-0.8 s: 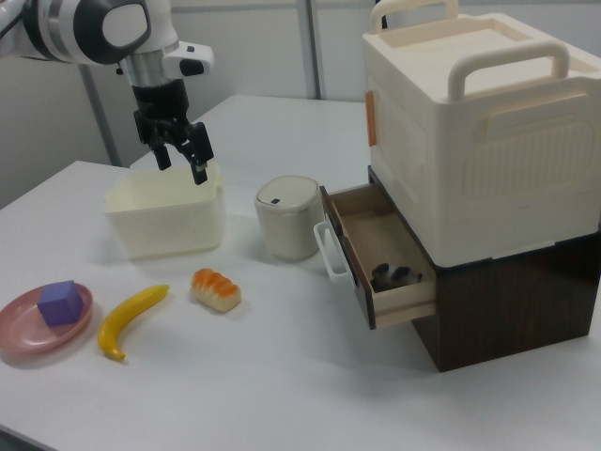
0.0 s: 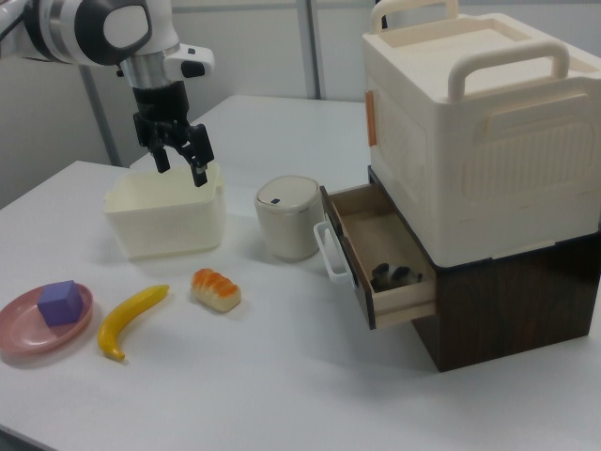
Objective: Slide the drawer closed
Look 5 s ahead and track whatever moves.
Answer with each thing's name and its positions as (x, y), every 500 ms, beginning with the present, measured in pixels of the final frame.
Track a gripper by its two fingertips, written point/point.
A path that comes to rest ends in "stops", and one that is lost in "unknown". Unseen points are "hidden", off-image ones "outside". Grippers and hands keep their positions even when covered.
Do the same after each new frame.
wooden drawer with white handle: (385, 252) (385, 252) (385, 252) (385, 252) (385, 252) (391, 251) (406, 248) (436, 242) (439, 241) (443, 241) (444, 241)
gripper: (203, 185)/(170, 173) (196, 189)/(178, 184) (188, 189)/(187, 189) (207, 210)/(206, 210) (263, 263)/(263, 263) (312, 274)/(312, 274) (342, 273)/(342, 273) (381, 267)/(381, 266) (388, 266)/(388, 266) (364, 244)/(364, 244) (297, 216)/(297, 216)

